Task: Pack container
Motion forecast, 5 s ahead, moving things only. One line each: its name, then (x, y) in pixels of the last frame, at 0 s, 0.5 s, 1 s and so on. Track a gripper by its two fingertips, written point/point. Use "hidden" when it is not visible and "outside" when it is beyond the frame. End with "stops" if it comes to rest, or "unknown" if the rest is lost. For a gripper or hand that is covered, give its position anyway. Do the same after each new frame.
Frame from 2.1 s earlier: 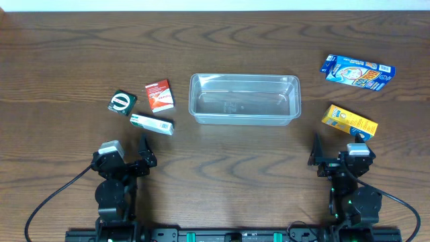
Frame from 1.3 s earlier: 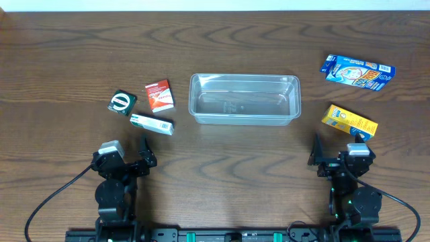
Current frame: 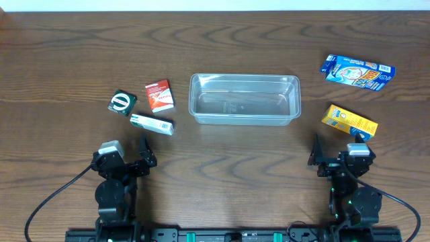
robot's right gripper: (317, 134)/(355, 134) (321, 127)/(358, 128) (323, 66)/(359, 69) (316, 61)/(347, 69) (367, 64)/(395, 89) (381, 51)/(408, 77) (365, 53)/(390, 75) (349, 44)/(374, 66) (352, 45)/(370, 72) (355, 58)/(368, 82) (357, 69)/(363, 78)

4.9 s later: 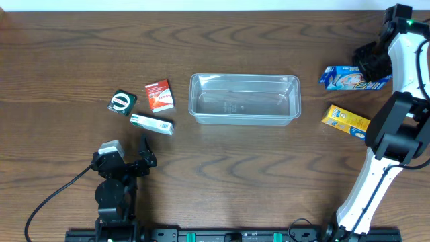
blue Kool Fever box: (356, 78) (351, 78) (352, 66) (336, 43) (277, 55) (260, 89) (253, 102) stops
robot's right gripper: (357, 69)/(363, 79) (355, 71)/(359, 75) (360, 55)/(365, 59) (339, 29)/(341, 29) (266, 51)/(272, 47) (254, 60)/(258, 55) (251, 64)/(262, 52) (235, 86)/(243, 82) (216, 100)/(224, 99) (215, 101)/(222, 100) (211, 102)/(220, 98)

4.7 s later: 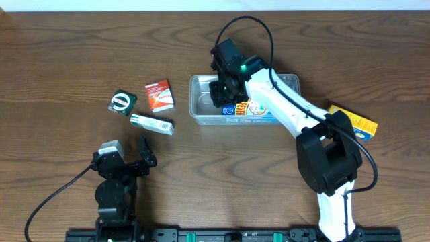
robot's right gripper: (215, 101)/(223, 99) (208, 102)/(217, 97) (212, 106)/(221, 101) (212, 105)/(221, 98) (209, 106)/(220, 97) (209, 104)/(216, 101) (212, 105)/(216, 104) (213, 107)/(219, 104) (207, 109)/(229, 101) (203, 108)/(229, 99) (210, 106)/(225, 99)

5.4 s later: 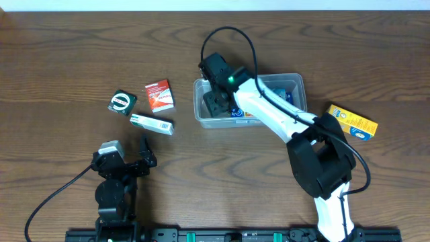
yellow carton: (349, 122) (349, 122) (349, 122) (349, 122) (349, 122) (349, 123) (349, 124) (347, 123) (348, 120) (343, 104) (324, 77)
robot's right gripper: (212, 106)/(228, 99) (249, 64)/(286, 56) (339, 84)/(379, 99) (351, 113)/(381, 135) (349, 102)/(374, 126) (344, 108)/(361, 135) (342, 110)/(354, 134) (341, 116)/(351, 128) (341, 121)/(349, 127) (354, 89)/(365, 95) (314, 62)/(327, 66)

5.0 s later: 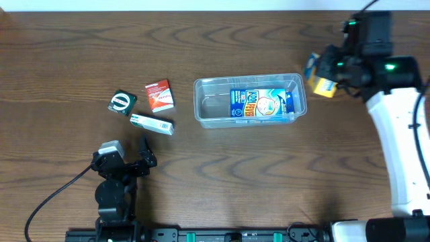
yellow carton: (324, 77) (294, 86) (285, 93) (278, 98) (258, 105) (256, 107) (260, 107) stops
robot's right gripper: (314, 62)/(327, 66) (286, 67)/(299, 73) (286, 83)/(298, 89) (282, 81)/(294, 88) (272, 78)/(285, 86) (258, 84)/(273, 89) (226, 99)/(226, 99) (215, 109)/(218, 109) (222, 107)/(223, 107) stops

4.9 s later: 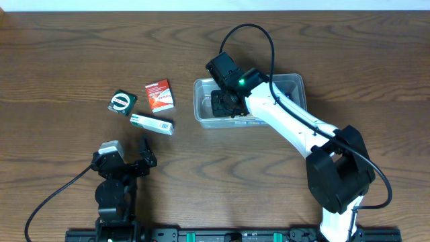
yellow carton: (261, 108) (261, 109) (265, 110) (268, 110) (271, 109) (276, 107) stops
robot's right gripper: (223, 108)/(224, 108) (218, 108)/(232, 108) (220, 108)/(237, 108) (224, 107)/(243, 108) (225, 103)/(244, 105) (230, 98)/(249, 101) (230, 88)/(252, 90) (205, 81)/(232, 75) (248, 72)/(280, 70) (356, 52)/(394, 68) (363, 65)/(400, 83)

